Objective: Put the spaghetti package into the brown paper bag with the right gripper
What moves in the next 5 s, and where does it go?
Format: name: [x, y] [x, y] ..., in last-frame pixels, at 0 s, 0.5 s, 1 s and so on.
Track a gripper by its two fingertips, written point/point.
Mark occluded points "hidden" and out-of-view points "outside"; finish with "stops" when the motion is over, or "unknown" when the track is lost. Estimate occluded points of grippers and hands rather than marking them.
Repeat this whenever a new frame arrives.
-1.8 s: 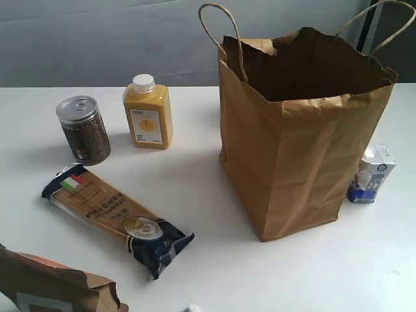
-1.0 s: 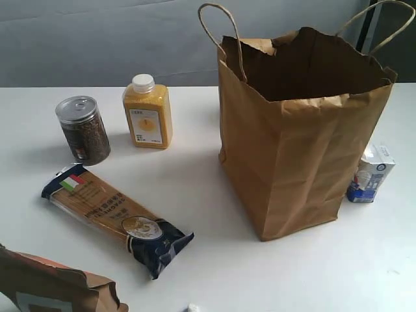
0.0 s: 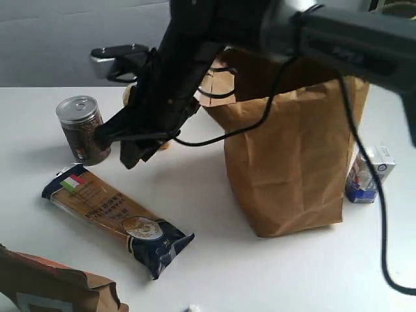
spaghetti package: [118, 218] [118, 218] [118, 218] [118, 218] [118, 218] [118, 218] [122, 211] [106, 142] [84, 58] [162, 16] [204, 14]
brown paper bag with handles: [288, 135] [294, 135] [300, 129] [300, 129] [300, 129] [300, 129] [300, 129] [300, 129] [300, 129] [300, 129] [297, 131]
robot's right gripper: [127, 161]/[141, 155] [107, 189]/[142, 170] [76, 89]/[124, 74] [0, 75]/[55, 57] [61, 205]/[104, 171] [100, 237]/[132, 199] [111, 220]/[127, 203] [50, 139]/[71, 121] [21, 39]/[48, 18] outside outside

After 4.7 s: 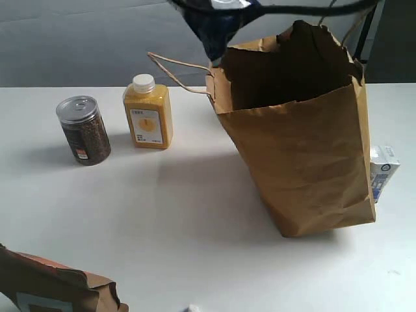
spaghetti package: [203, 3] [205, 22] [206, 41] [208, 60] [250, 78] [281, 95] [286, 99] [283, 119] [279, 144] [276, 159] [276, 159]
brown paper bag with handles: [300, 129] [294, 133] [289, 138] [284, 142] [302, 148] [311, 161] [313, 164] [305, 164] [295, 164] [289, 164] [289, 164]
robot's right gripper: outside outside [223, 69]/[243, 55] [190, 51]/[212, 43] [234, 92]/[255, 84] [267, 109]/[289, 107] [274, 95]/[297, 97] [272, 66]/[310, 71] outside [372, 45]/[372, 45] outside

